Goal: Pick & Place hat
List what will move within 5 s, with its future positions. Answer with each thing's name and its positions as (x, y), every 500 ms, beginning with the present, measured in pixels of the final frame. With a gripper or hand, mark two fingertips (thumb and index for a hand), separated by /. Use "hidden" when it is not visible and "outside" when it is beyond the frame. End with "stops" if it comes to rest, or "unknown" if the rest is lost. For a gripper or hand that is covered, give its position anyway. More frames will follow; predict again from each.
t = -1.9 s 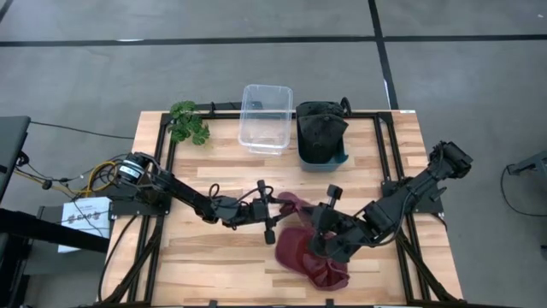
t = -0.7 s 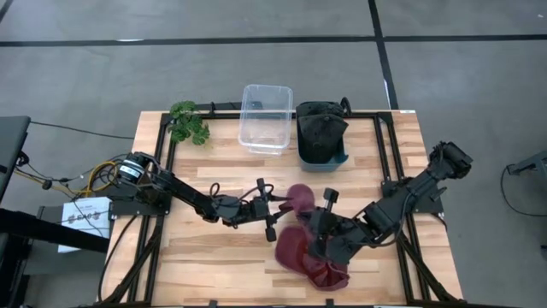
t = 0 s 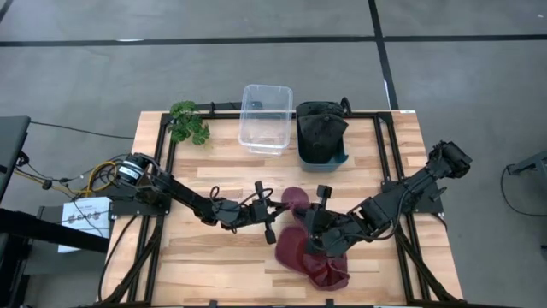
maroon baseball cap: (300, 209) (291, 212) (276, 220) (263, 233) (272, 236) (283, 234) (291, 233) (288, 232) (282, 231) (293, 207) (287, 183)
robot's left gripper: (292, 206)/(293, 206) (284, 215)/(284, 215) (266, 206)/(266, 206) (259, 215)/(259, 215) (266, 220)/(266, 220) (283, 222)/(283, 222) (288, 214)/(288, 214) (289, 210)/(288, 211) (288, 209)/(287, 214) (288, 203)/(287, 218) (279, 223)/(279, 234)
robot's right gripper: (293, 213)/(293, 211) (299, 230)/(298, 218) (305, 240)/(303, 229) (291, 234)/(288, 225) (287, 232)/(283, 226) (287, 225)/(282, 221) (288, 226)/(283, 222) (283, 222)/(282, 221) (286, 224)/(286, 224) (294, 200)/(294, 200) (297, 170)/(297, 170)

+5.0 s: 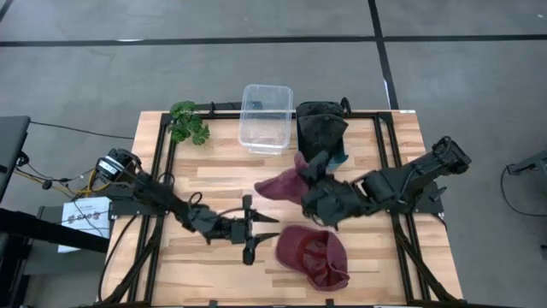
maroon baseball cap: (287, 183) (280, 121) (273, 95) (268, 91) (263, 87) (266, 90) (262, 102) (269, 109) stops
human hand: outside outside outside outside outside (306, 299)/(302, 286) (311, 295)/(311, 284) (318, 292)/(320, 279) (314, 283)/(324, 268) (317, 285)/(324, 269) (323, 286)/(334, 269)
robot's left gripper: (279, 223)/(279, 234) (247, 189)/(252, 197) (223, 159)/(224, 166) (235, 151)/(236, 158) (233, 138)/(235, 145) (229, 131)/(233, 137) stops
robot's right gripper: (297, 170)/(297, 170) (296, 106)/(296, 106) (286, 76)/(286, 76) (279, 80)/(279, 80) (272, 76)/(272, 76) (269, 72)/(269, 72) (276, 88)/(276, 88) (285, 94)/(285, 94) (282, 86)/(284, 83) (284, 92)/(289, 80) (286, 78)/(294, 64)

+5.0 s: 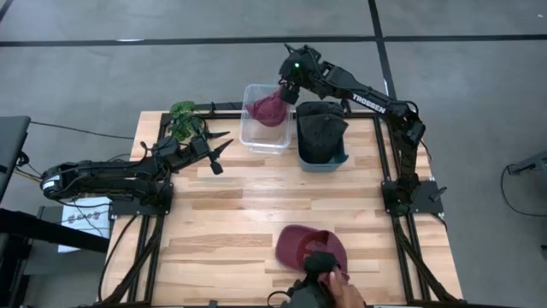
robot's left gripper: (231, 133)/(234, 140) (233, 137)/(235, 144) (237, 169)/(235, 176) (244, 201)/(241, 208) (261, 218)/(259, 225) (274, 219)/(274, 225) (279, 232)/(279, 238) (283, 234)/(282, 240) (282, 237)/(281, 243) stops
robot's right gripper: (286, 78)/(294, 64) (299, 107)/(301, 92) (313, 179)/(311, 166) (320, 224)/(320, 210) (330, 237)/(337, 224) (340, 252)/(348, 241) (331, 256)/(338, 243) (312, 273)/(315, 258) (327, 272)/(332, 257) (328, 279)/(332, 264) (326, 278)/(330, 263)

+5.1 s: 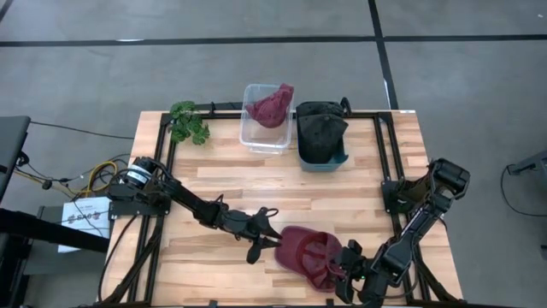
maroon baseball cap: (312, 258) (312, 258) (312, 258) (310, 257) (304, 253) (291, 243) (287, 232) (289, 228) (299, 234) (301, 239) (304, 244)
robot's left gripper: (282, 239)/(281, 245) (282, 239)/(281, 246) (281, 240)/(280, 246) (281, 240)/(280, 246) (281, 240)/(280, 246) (281, 241)/(280, 247) (277, 254)/(275, 260) (282, 252)/(279, 259) (285, 227)/(284, 235) (288, 222)/(288, 230) (292, 224)/(291, 232)
robot's right gripper: (326, 278)/(330, 263) (328, 278)/(332, 263) (326, 277)/(332, 263) (327, 274)/(328, 273) (311, 267)/(311, 267) (296, 252)/(297, 252) (299, 233)/(299, 233) (300, 228)/(300, 228) (304, 242)/(304, 242) (306, 247)/(306, 247) (299, 243)/(299, 243)

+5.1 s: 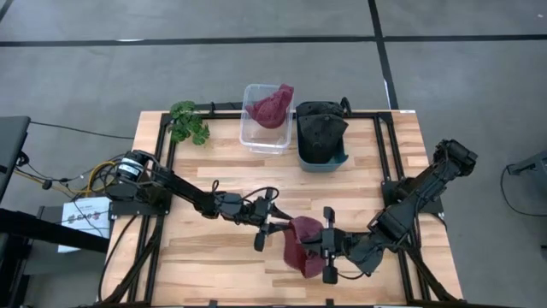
maroon baseball cap: (304, 246) (299, 241) (298, 233) (299, 213) (295, 205) (296, 209) (298, 216) (301, 222) (296, 235) (288, 230) (282, 223)
robot's left gripper: (293, 221)/(292, 228) (294, 216)/(293, 223) (293, 212)/(293, 212) (289, 200)/(289, 200) (287, 204)/(287, 204) (287, 207)/(287, 207) (287, 207)/(287, 207) (286, 211)/(286, 211) (284, 217)/(284, 217) (282, 211)/(282, 212) (281, 198)/(281, 198)
robot's right gripper: (298, 244)/(298, 244) (297, 245)/(297, 245) (291, 236)/(291, 236) (288, 229)/(288, 229) (278, 199)/(278, 199) (291, 233)/(291, 233) (315, 229)/(315, 229) (297, 228)/(297, 223) (281, 212)/(281, 207) (307, 204)/(307, 199) (313, 221)/(313, 217)

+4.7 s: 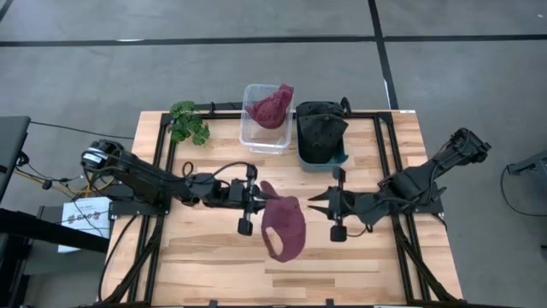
maroon baseball cap: (283, 223) (282, 223) (280, 228) (278, 225) (283, 221) (290, 222) (286, 226) (282, 231) (280, 229) (280, 224) (266, 245)
robot's left gripper: (281, 202)/(281, 202) (281, 199)/(281, 199) (280, 205)/(280, 205) (279, 211)/(279, 212) (278, 216)/(278, 216) (278, 216)/(278, 216) (278, 215)/(278, 216) (278, 215)/(278, 215) (278, 216)/(278, 216) (278, 211)/(278, 211) (265, 230)/(265, 230)
robot's right gripper: (308, 206)/(308, 201) (313, 246)/(313, 245) (292, 275)/(292, 275) (284, 258)/(284, 258) (284, 207)/(284, 207) (303, 224)/(303, 224) (316, 251)/(316, 251) (291, 257)/(291, 257) (288, 223)/(288, 223) (316, 252)/(316, 252) (336, 251)/(336, 251)

